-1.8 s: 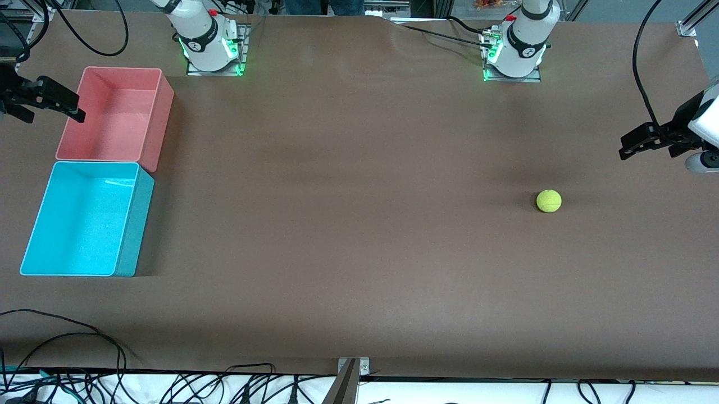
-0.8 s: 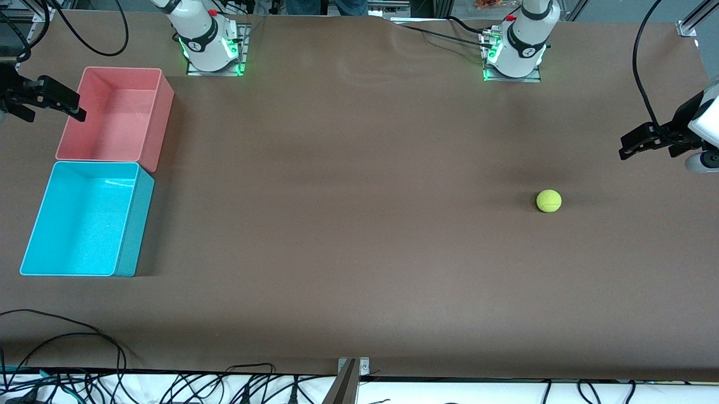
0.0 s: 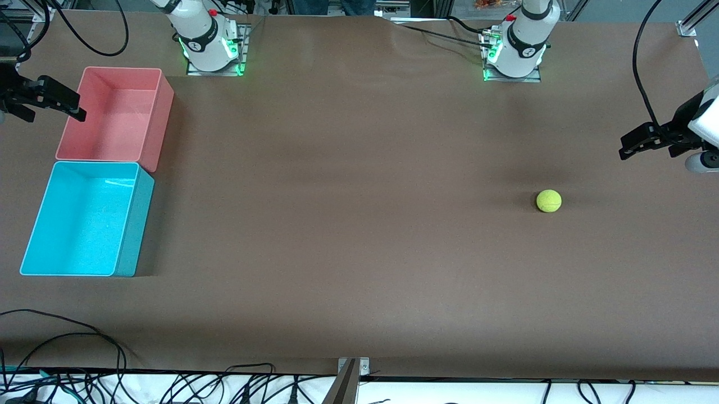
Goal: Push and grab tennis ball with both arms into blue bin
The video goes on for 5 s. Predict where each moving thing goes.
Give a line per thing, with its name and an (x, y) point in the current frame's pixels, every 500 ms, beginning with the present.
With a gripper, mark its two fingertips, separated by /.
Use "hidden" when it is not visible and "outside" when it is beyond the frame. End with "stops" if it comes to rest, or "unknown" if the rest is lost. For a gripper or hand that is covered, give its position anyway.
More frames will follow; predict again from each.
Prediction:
robot's left gripper: (623, 155)/(669, 152) (623, 155)/(669, 152) (623, 155)/(669, 152) (623, 155)/(669, 152) (623, 155)/(669, 152) (623, 155)/(669, 152) (623, 155)/(669, 152) (620, 156)/(666, 154) (625, 159)/(653, 156) (635, 162)/(635, 162) (633, 176)/(633, 175)

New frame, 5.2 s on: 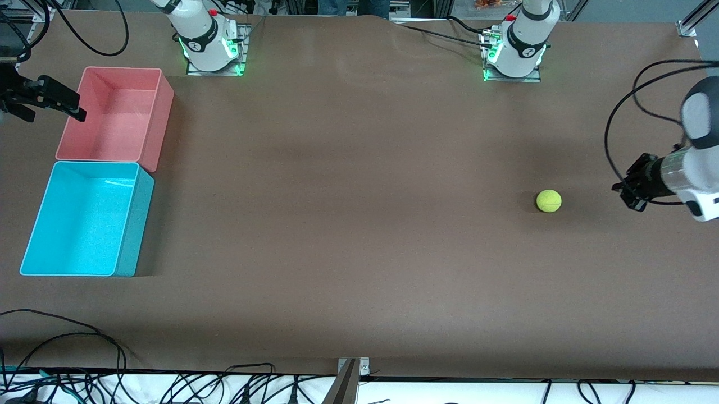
yellow tennis ball: (548, 201) (548, 201) (548, 201) (548, 201) (548, 201) (511, 199) (448, 188) (384, 177) (337, 165) (303, 150) (290, 143)
robot's left gripper: (615, 189)/(616, 188) (598, 198)/(598, 197) (579, 198)/(579, 198) (595, 197)/(595, 197) (607, 195)/(607, 195) (538, 195)/(538, 195) (547, 196)/(547, 196) (580, 203)/(580, 203) (613, 205)/(613, 205) (633, 203)/(645, 199) (630, 208)/(669, 197)
robot's right gripper: (35, 117)/(82, 117) (35, 117)/(82, 117) (35, 117)/(82, 117) (35, 117)/(82, 117) (35, 117)/(82, 117) (35, 117)/(82, 117) (35, 117)/(82, 117) (38, 120)/(85, 119) (55, 132)/(99, 131) (89, 147)/(130, 145) (139, 154)/(175, 149)

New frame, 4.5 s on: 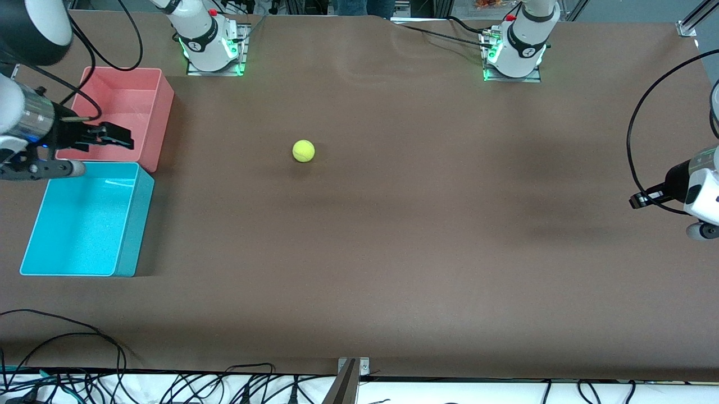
yellow tennis ball: (303, 150) (290, 143) (277, 135) (266, 129) (267, 129) (267, 129) (268, 130) (268, 132) (266, 136) (220, 145) (164, 154)
robot's left gripper: (633, 203)/(645, 199) (630, 208)/(669, 197) (638, 204)/(682, 193) (644, 196)/(689, 188) (637, 181)/(684, 179) (636, 170)/(683, 169) (648, 171)/(695, 169) (647, 159)/(697, 156) (637, 149)/(683, 146) (609, 148)/(654, 148) (608, 148)/(653, 149)
robot's right gripper: (89, 147)/(130, 145) (139, 154)/(175, 149) (183, 144)/(215, 138) (212, 133)/(242, 127) (239, 134)/(267, 130) (245, 135)/(273, 131) (252, 133)/(279, 130) (257, 132)/(276, 130) (255, 138)/(275, 136) (221, 144)/(243, 140) (150, 157)/(173, 155)

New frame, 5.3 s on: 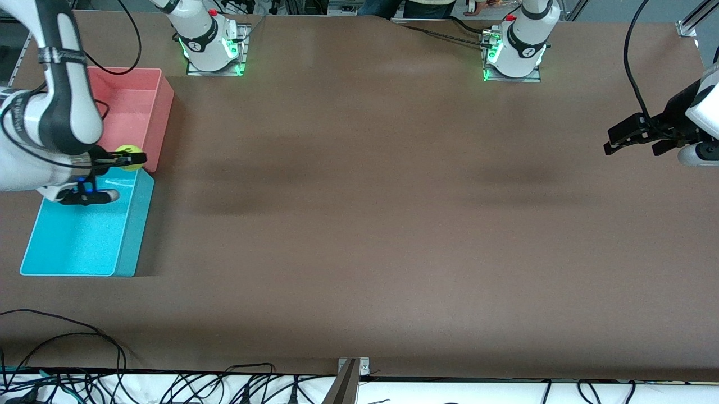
yellow tennis ball: (129, 158) (119, 176) (115, 187) (123, 188) (127, 190) stops
robot's right gripper: (121, 158)/(143, 157) (104, 182)/(123, 178) (105, 187)/(124, 182) (105, 189)/(131, 182) (90, 195)/(117, 187) (52, 192)/(85, 181) (44, 172)/(85, 163) (79, 162)/(123, 156) (67, 150)/(113, 144) (55, 128)/(99, 124) (57, 129)/(102, 123)

